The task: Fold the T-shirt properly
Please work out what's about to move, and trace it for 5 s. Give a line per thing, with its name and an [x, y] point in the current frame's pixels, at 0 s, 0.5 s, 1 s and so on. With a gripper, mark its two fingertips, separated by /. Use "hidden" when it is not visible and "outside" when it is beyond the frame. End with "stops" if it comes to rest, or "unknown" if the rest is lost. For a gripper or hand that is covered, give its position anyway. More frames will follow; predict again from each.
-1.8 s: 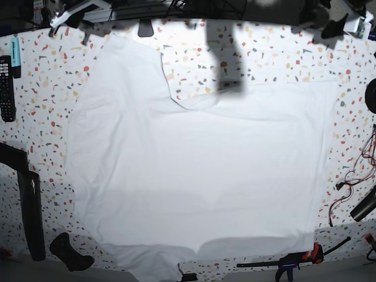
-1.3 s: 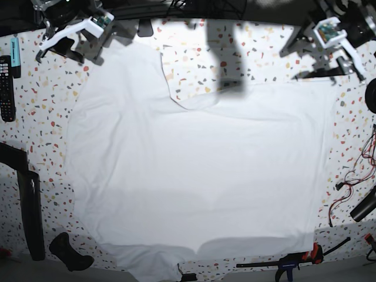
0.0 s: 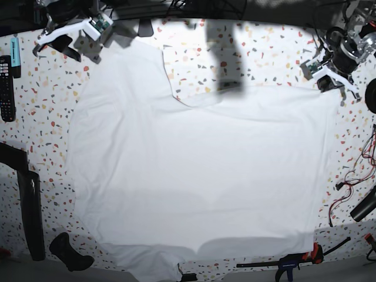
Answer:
white T-shirt: [192, 165] [192, 165] [192, 165] [192, 165] [192, 166] [192, 167] [193, 172] [191, 182] [190, 192] [193, 199] [193, 200]
robot's left gripper: [319, 90]/[318, 89] [316, 90]/[315, 89] [316, 90]/[315, 89] [315, 90]/[315, 89] [316, 90]/[315, 89] [310, 99]/[310, 98] [307, 116]/[306, 115] [308, 151]/[307, 150] [324, 175]/[323, 175] [316, 171]/[315, 170] [311, 168]/[310, 168]
robot's right gripper: [104, 42]/[90, 59] [111, 37]/[98, 56] [131, 27]/[124, 45] [126, 34]/[118, 52] [120, 41]/[119, 42] [108, 81]/[108, 82] [120, 122]/[119, 123] [132, 166]/[132, 167] [136, 205]/[135, 206] [132, 216]/[131, 216] [149, 242]/[148, 243]

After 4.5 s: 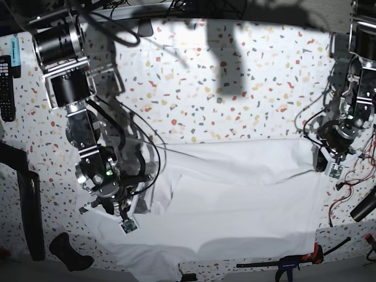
robot's left gripper: [316, 171]/[315, 170] [311, 168]/[310, 168] [310, 167]/[310, 167] [310, 167]/[310, 167] [310, 167]/[310, 167] [313, 171]/[313, 170] [322, 195]/[311, 189] [325, 205]/[313, 200] [296, 162]/[284, 160] [313, 177]/[302, 176] [310, 184]/[299, 184]
robot's right gripper: [132, 216]/[131, 216] [149, 242]/[148, 243] [151, 239]/[150, 240] [142, 245]/[141, 246] [147, 242]/[133, 250] [148, 241]/[134, 249] [153, 231]/[138, 235] [150, 193]/[136, 198] stops

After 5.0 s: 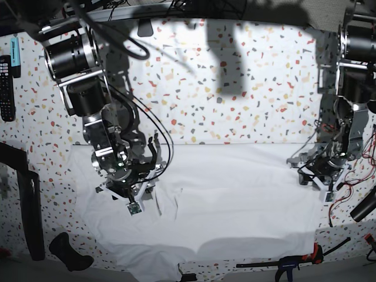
white T-shirt: [193, 201] [193, 201] [194, 200] [194, 191] [192, 172] [187, 148] [183, 131] [181, 120] [179, 110] [178, 108] [178, 107]
robot's left gripper: [310, 184]/[299, 184] [298, 188]/[287, 187] [299, 171]/[287, 170] [295, 157]/[284, 156] [295, 133]/[283, 130] [291, 109]/[278, 106] [282, 75]/[269, 70] [283, 67]/[270, 62] [284, 58]/[271, 52] [285, 59]/[272, 53] [287, 60]/[274, 55]
robot's right gripper: [147, 194]/[134, 199] [146, 192]/[133, 197] [149, 181]/[136, 186] [158, 163]/[144, 169] [163, 133]/[149, 140] [147, 102]/[132, 108] [135, 75]/[120, 84] [133, 70]/[119, 78] [134, 66]/[119, 75] [132, 65]/[117, 74] [132, 68]/[116, 77]

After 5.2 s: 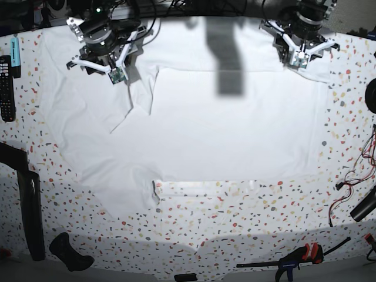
robot's left gripper: [288, 62]/[274, 56] [294, 68]/[280, 62] [303, 101]/[289, 96] [303, 176]/[290, 170] [302, 197]/[290, 194] [328, 170]/[317, 172] [311, 167]/[301, 169] [309, 166]/[299, 168] [304, 165]/[303, 165] [300, 173]/[299, 173] [299, 173]/[299, 173]
robot's right gripper: [134, 73]/[118, 82] [135, 83]/[118, 93] [129, 86]/[113, 96] [128, 99]/[111, 108] [127, 97]/[110, 107] [127, 98]/[110, 107] [127, 97]/[110, 107] [127, 97]/[110, 107] [127, 97]/[110, 107] [120, 140]/[101, 148] [101, 173]/[84, 177]

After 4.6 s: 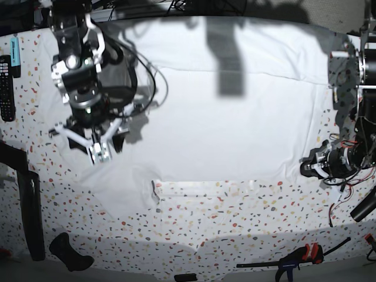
white T-shirt: [178, 106] [178, 106] [178, 106] [178, 106] [178, 107] [178, 108] [179, 107] [182, 104] [186, 101] [186, 90] [184, 76]
robot's left gripper: [300, 173]/[299, 173] [299, 173]/[299, 173] [299, 173]/[299, 173] [300, 173]/[299, 173] [300, 173]/[299, 173] [300, 173]/[299, 173] [296, 191]/[296, 191] [300, 189]/[299, 189] [313, 174]/[313, 174] [314, 152]/[313, 152] [317, 122]/[316, 122]
robot's right gripper: [124, 157]/[105, 165] [97, 179]/[81, 184] [91, 195]/[78, 195] [96, 188]/[83, 187] [109, 191]/[96, 191] [102, 179]/[101, 179] [116, 191]/[115, 191] [113, 191]/[112, 191] [97, 164]/[96, 164] [78, 136]/[77, 137] [86, 101]/[85, 101]

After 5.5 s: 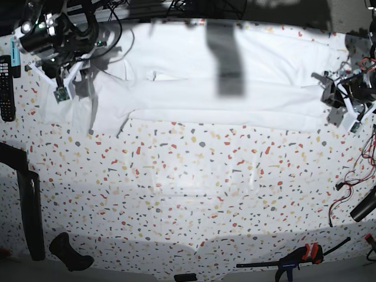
robot's left gripper: [325, 103]/[319, 100] [325, 121]/[318, 118] [324, 121]/[318, 118] [324, 120]/[318, 117] [324, 120]/[318, 117] [322, 120]/[316, 117] [314, 118]/[307, 115] stops
robot's right gripper: [87, 84]/[75, 89] [82, 96]/[71, 99] [128, 141]/[117, 145] [84, 108]/[74, 110] [47, 98]/[36, 99] [26, 132]/[15, 135] [81, 155]/[71, 159] [95, 137]/[87, 144] [89, 128]/[89, 128] [82, 126]/[82, 126] [102, 63]/[102, 63]

